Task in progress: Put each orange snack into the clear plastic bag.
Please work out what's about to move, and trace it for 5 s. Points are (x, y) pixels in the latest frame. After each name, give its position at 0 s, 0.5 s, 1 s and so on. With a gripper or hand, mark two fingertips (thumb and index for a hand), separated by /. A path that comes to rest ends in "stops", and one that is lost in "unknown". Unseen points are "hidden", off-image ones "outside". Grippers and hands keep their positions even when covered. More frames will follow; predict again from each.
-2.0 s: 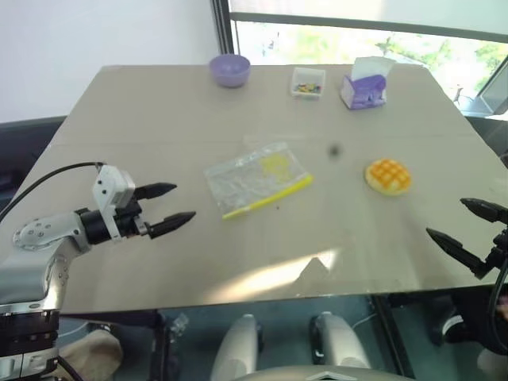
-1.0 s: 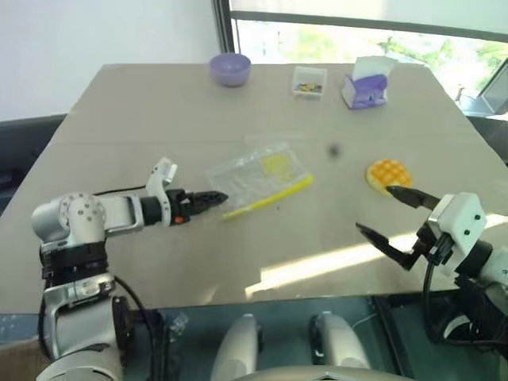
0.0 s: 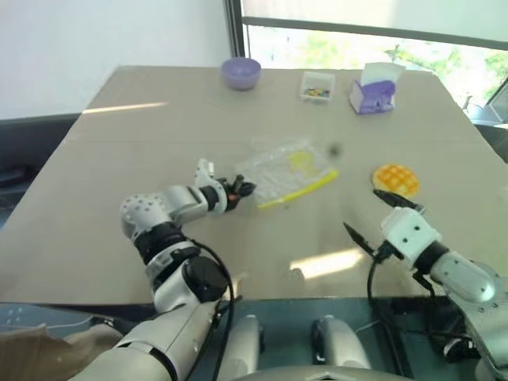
clear zip bag with yellow seal: (286, 173) (288, 158) (284, 157) (284, 156) (279, 154) (279, 152) (279, 153) (276, 151) (280, 148) (287, 151) (286, 155)
round orange bun: (395, 181) (390, 178) (389, 178) (387, 176) stops
left gripper: (255, 187)/(256, 186) (263, 162)/(265, 160) (262, 158)/(264, 157) (237, 149)/(241, 151) (244, 151)/(254, 159) (264, 164)/(267, 168) (257, 156)/(271, 179) (258, 160)/(264, 170) (261, 154)/(264, 158) (264, 153)/(266, 156) (265, 154)/(268, 158)
right gripper: (373, 190)/(343, 222) (338, 166)/(316, 194) (323, 162)/(317, 172) (320, 150)/(318, 154) (314, 147)/(313, 150) (311, 147)/(310, 150) (311, 148)/(310, 152) (308, 148)/(307, 152) (309, 144)/(304, 152) (313, 153)/(304, 163) (310, 158)/(307, 162)
human hand: outside (460, 106)/(458, 110) outside (455, 90)/(451, 96) outside outside outside outside outside outside outside

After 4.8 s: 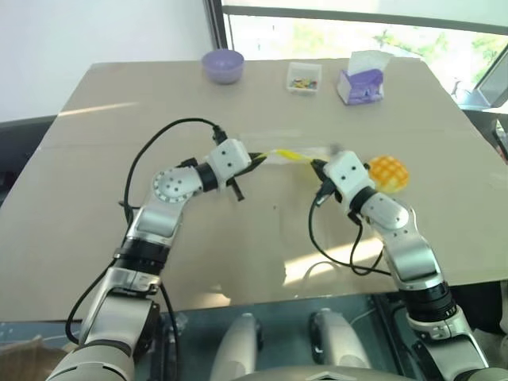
clear zip bag with yellow seal: (286, 156) (285, 154) (285, 151) (283, 148) (280, 154) (273, 160) (271, 160) (272, 161) (281, 155) (288, 147) (290, 147)
left gripper: (265, 154)/(268, 157) (266, 155)/(268, 158) (266, 156)/(269, 159) (267, 159)/(269, 161) (265, 177)/(267, 180) (266, 180)/(268, 183) (266, 172)/(268, 175) (264, 170)/(266, 174) (264, 165)/(266, 168) (264, 156)/(267, 158) (264, 155)/(266, 158)
right gripper: (314, 159)/(310, 163) (305, 158)/(302, 161) (297, 156)/(294, 160) (290, 157)/(287, 160) (288, 155)/(285, 158) (285, 164)/(282, 168) (296, 164)/(292, 174) (306, 159)/(294, 177) (349, 148)/(323, 170) (388, 160)/(370, 172) (395, 170)/(386, 180)

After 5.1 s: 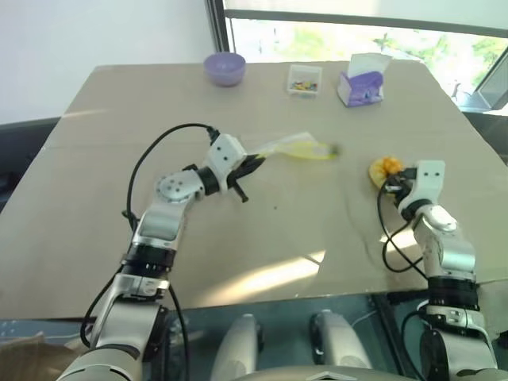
clear zip bag with yellow seal: (290, 147) (294, 151) (289, 156) (285, 159) (271, 144) (264, 135) (266, 134) (268, 134) (271, 133) (279, 131) (276, 128)
round orange bun: (389, 175) (333, 165) (313, 165) (307, 166) (293, 157) (287, 151) (291, 149) (294, 147) (297, 146) (302, 144) (297, 143)
left gripper: (264, 156)/(266, 158) (271, 155)/(274, 157) (280, 172)/(282, 175) (278, 172)/(281, 175) (266, 135)/(268, 138) (263, 117)/(265, 119) (265, 118)/(267, 120) (265, 119)/(268, 121) (266, 116)/(269, 118) (271, 113)/(273, 115) (271, 110)/(273, 112)
right gripper: (395, 171)/(387, 181) (334, 164)/(335, 174) (316, 164)/(319, 171) (310, 160)/(314, 167) (335, 151)/(319, 170) (333, 156)/(309, 181) (325, 158)/(302, 174) (317, 160)/(308, 167) (349, 135)/(345, 139) (344, 143)/(333, 155) (316, 167)/(299, 181)

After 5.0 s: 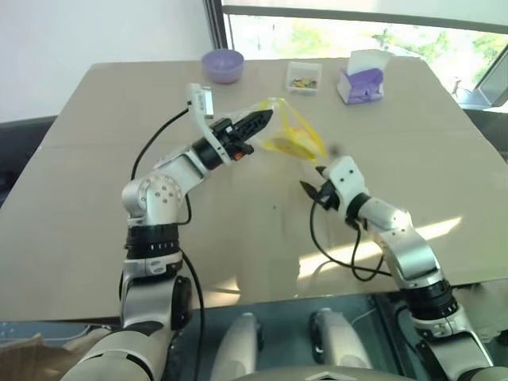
clear zip bag with yellow seal: (276, 128) (266, 129) (269, 128) (273, 127) (293, 130) (319, 128) (321, 141) (304, 170) (300, 175) stops
round orange bun: (297, 143) (287, 145) (291, 143) (294, 141) (315, 139) (326, 145) (327, 139) (316, 165) (314, 170) stops
left gripper: (271, 110)/(273, 112) (272, 110)/(274, 113) (273, 110)/(275, 112) (275, 109)/(276, 111) (280, 115)/(281, 117) (289, 114)/(291, 117) (284, 137)/(287, 141) (278, 176)/(281, 179) (275, 185)/(277, 188) (276, 182)/(278, 186) (278, 180)/(280, 183)
right gripper: (316, 167)/(299, 181) (320, 160)/(302, 171) (320, 157)/(308, 165) (320, 155)/(314, 159) (344, 138)/(341, 141) (367, 110)/(364, 114) (377, 132)/(375, 137) (345, 163)/(338, 176) (300, 173)/(297, 178) (287, 175)/(282, 187) (285, 176)/(281, 187)

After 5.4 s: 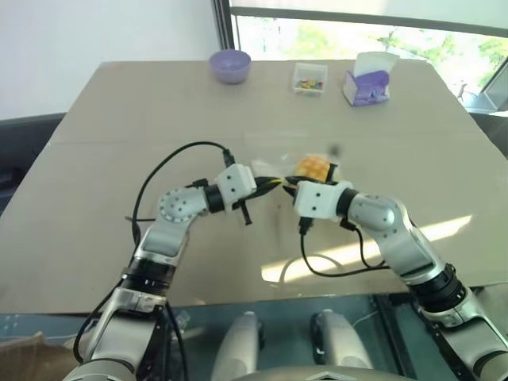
left gripper: (279, 179)/(282, 182) (281, 177)/(283, 180) (280, 178)/(283, 181) (280, 178)/(283, 181) (283, 179)/(285, 183) (286, 184)/(287, 188) (278, 185)/(280, 189) (274, 183)/(276, 187) (268, 178)/(270, 182) stops
right gripper: (285, 177)/(282, 186) (284, 175)/(281, 183) (287, 174)/(284, 182) (287, 175)/(286, 181) (292, 180)/(290, 185) (311, 187)/(310, 193) (344, 189)/(343, 193) (358, 189)/(356, 193) (331, 178)/(325, 190) (315, 179)/(309, 192) (308, 182)/(305, 190)

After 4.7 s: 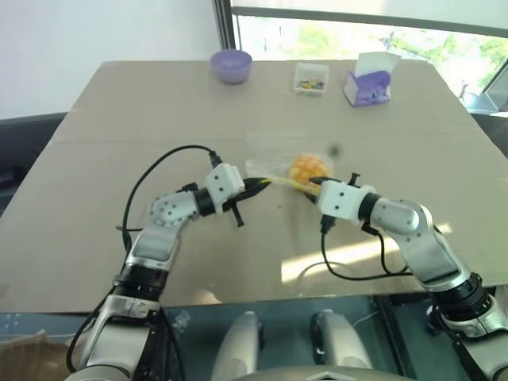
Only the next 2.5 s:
clear zip bag with yellow seal: (294, 172) (294, 172) (296, 175) (303, 157) (313, 136) (321, 114)
round orange bun: (309, 171) (309, 171) (310, 172) (316, 160) (325, 144) (333, 121)
left gripper: (269, 179)/(271, 182) (269, 179)/(271, 182) (273, 183)/(275, 187) (275, 153)/(278, 157) (278, 116)/(281, 120) (284, 95)/(287, 98)
right gripper: (309, 179)/(303, 192) (308, 183)/(306, 189) (332, 191)/(330, 197) (348, 160)/(347, 166) (364, 121)/(362, 127) (375, 98)/(373, 103)

